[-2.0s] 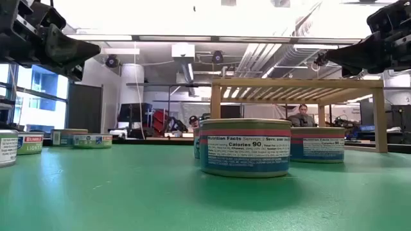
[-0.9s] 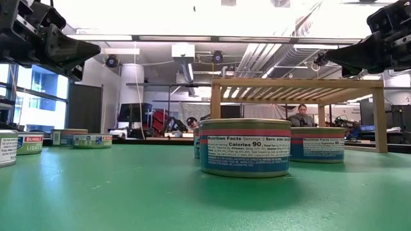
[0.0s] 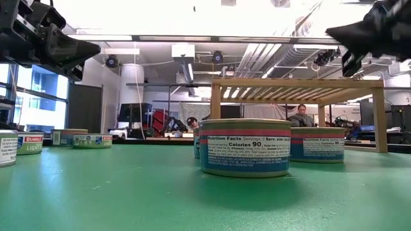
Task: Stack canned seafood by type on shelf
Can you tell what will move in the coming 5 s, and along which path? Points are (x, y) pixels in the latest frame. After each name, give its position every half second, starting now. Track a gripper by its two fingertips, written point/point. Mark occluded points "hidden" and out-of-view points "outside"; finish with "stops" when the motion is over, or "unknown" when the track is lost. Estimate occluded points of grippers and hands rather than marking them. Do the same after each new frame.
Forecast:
blue and pink salmon can: (245, 148) (245, 148) (245, 148) (245, 148) (245, 148) (245, 148) (241, 148) (235, 149) (230, 149) (220, 150) (218, 150)
blue and pink salmon can: (316, 145) (316, 145) (316, 145) (316, 145) (316, 145) (300, 146) hidden hidden hidden hidden hidden
robot's left gripper: (99, 48)/(99, 48) (99, 48)/(99, 48) (100, 49)/(100, 49) (107, 54)/(107, 54) (107, 54)/(107, 54) (107, 54)/(107, 54) (108, 61)/(108, 61) (106, 79)/(106, 79) (98, 87)/(98, 87) (140, 107)/(140, 107) (175, 143)/(175, 143)
robot's right gripper: (326, 28)/(326, 28) outside (327, 62)/(317, 84) (346, 117)/(328, 129) (350, 137)/(324, 140) (325, 146)/(295, 144) (280, 172)/(265, 165) (258, 149)/(252, 152) (245, 130)/(242, 136) (219, 141)/(222, 143) (212, 140)/(218, 142)

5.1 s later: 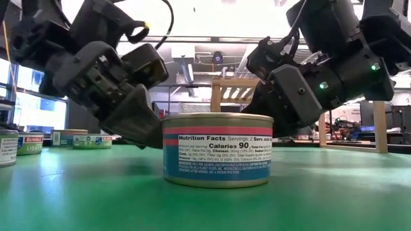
blue and pink salmon can: (218, 150) (218, 150) (218, 150) (218, 150) (218, 150) (218, 150) (218, 150) (218, 150) (215, 150) (199, 151) (185, 152)
robot's left gripper: (181, 147)/(181, 147) (145, 155)/(145, 155) (177, 145)/(177, 145) (188, 149)/(188, 149) (184, 145)/(184, 145) (179, 135)/(179, 135) (177, 139)/(177, 139) (176, 139)/(176, 139) (178, 136)/(178, 136) (189, 131)/(189, 131) (149, 123)/(149, 123)
robot's right gripper: (211, 141)/(217, 143) (211, 146)/(216, 149) (211, 148)/(217, 151) (205, 135)/(215, 143) (213, 154)/(220, 160) (211, 149)/(216, 155) (210, 146)/(214, 156) (211, 137)/(219, 141) (199, 137)/(208, 141) (168, 144)/(184, 147) (188, 161)/(200, 157)

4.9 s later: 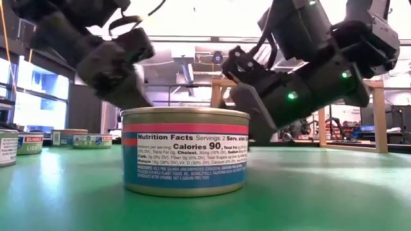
blue and pink salmon can: hidden hidden hidden hidden hidden hidden hidden hidden (225, 68) (221, 69) (218, 74)
robot's left gripper: (156, 121)/(156, 121) (150, 130)/(150, 130) (170, 145)/(170, 145) (182, 101)/(182, 101) (141, 119)/(141, 119) (167, 150)/(167, 150) (173, 149)/(173, 149) (152, 143)/(152, 143) (149, 140)/(149, 140) (151, 134)/(151, 134) (152, 133)/(152, 133)
robot's right gripper: (187, 157)/(199, 153) (180, 149)/(193, 149) (175, 146)/(191, 146) (170, 139)/(188, 144) (173, 144)/(190, 147) (177, 150)/(193, 151) (179, 146)/(197, 145) (196, 138)/(212, 138) (218, 54)/(222, 70) (211, 46)/(223, 56) (212, 80)/(226, 85)

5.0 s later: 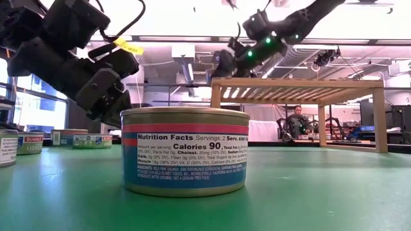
robot's left gripper: (152, 133)/(152, 133) (152, 133)/(152, 133) (152, 133)/(152, 133) (189, 73)/(189, 73) (217, 61)/(217, 61) (220, 84)/(220, 84) (218, 88)/(218, 88) (218, 87)/(218, 87) (218, 77)/(218, 77) (222, 48)/(222, 48) (204, 88)/(204, 88)
robot's right gripper: (212, 79)/(225, 84) (214, 85)/(228, 90) (215, 89)/(229, 94) (217, 93)/(230, 97) (217, 93)/(231, 96) (216, 92)/(230, 96) (226, 89)/(238, 92) (237, 78)/(249, 83) (247, 60)/(256, 66) (265, 52)/(262, 64) (270, 50)/(272, 60)

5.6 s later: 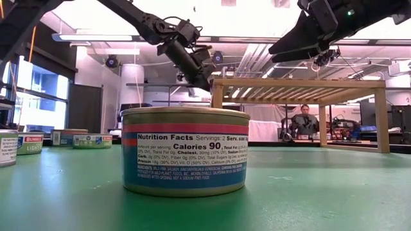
blue and pink salmon can: (185, 152) (185, 152) (185, 152) (185, 152) (185, 152) (185, 152) (185, 152) (185, 152) (185, 152) (203, 152) (221, 152)
robot's left gripper: (210, 90)/(210, 90) (215, 84)/(215, 84) (202, 89)/(202, 89) (211, 85)/(211, 85) (201, 81)/(201, 81) (207, 83)/(207, 83) (165, 55)/(165, 55) (90, 87)/(90, 87) (90, 93)/(90, 93) (142, 150)/(142, 150) (121, 157)/(121, 157)
robot's right gripper: (269, 51)/(272, 61) (269, 51)/(272, 61) (269, 56)/(275, 64) (269, 58)/(277, 63) (270, 60)/(276, 68) (289, 58)/(277, 81) (347, 109)/(291, 133) (289, 169)/(253, 168) (253, 184)/(239, 169) (243, 174)/(234, 165) (243, 174)/(233, 166)

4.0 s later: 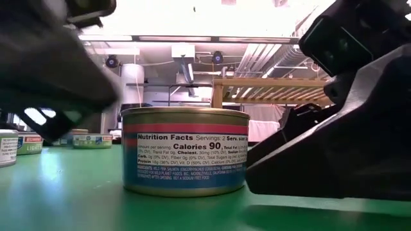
blue and pink salmon can: (185, 152) (203, 152) (221, 152) (238, 145) (253, 128) (269, 111) (270, 92) (248, 68) (227, 45) (226, 54) (225, 63)
robot's left gripper: (90, 93)/(90, 93) (142, 150)/(142, 150) (121, 157)/(121, 157) (180, 120)/(180, 120) (188, 130)/(188, 130) (167, 127)/(167, 127) (155, 137)/(155, 137) (192, 118)/(192, 118) (192, 46)/(192, 46) (197, 38)/(197, 38) (222, 51)/(222, 51)
robot's right gripper: (253, 184)/(239, 169) (243, 174)/(234, 165) (243, 174)/(233, 166) (237, 170)/(232, 166) (228, 166)/(227, 169) (256, 159)/(250, 163) (296, 92)/(281, 103) (225, 23)/(229, 39) (219, 47)/(227, 55) (217, 71)/(226, 77) (219, 74)/(227, 80)

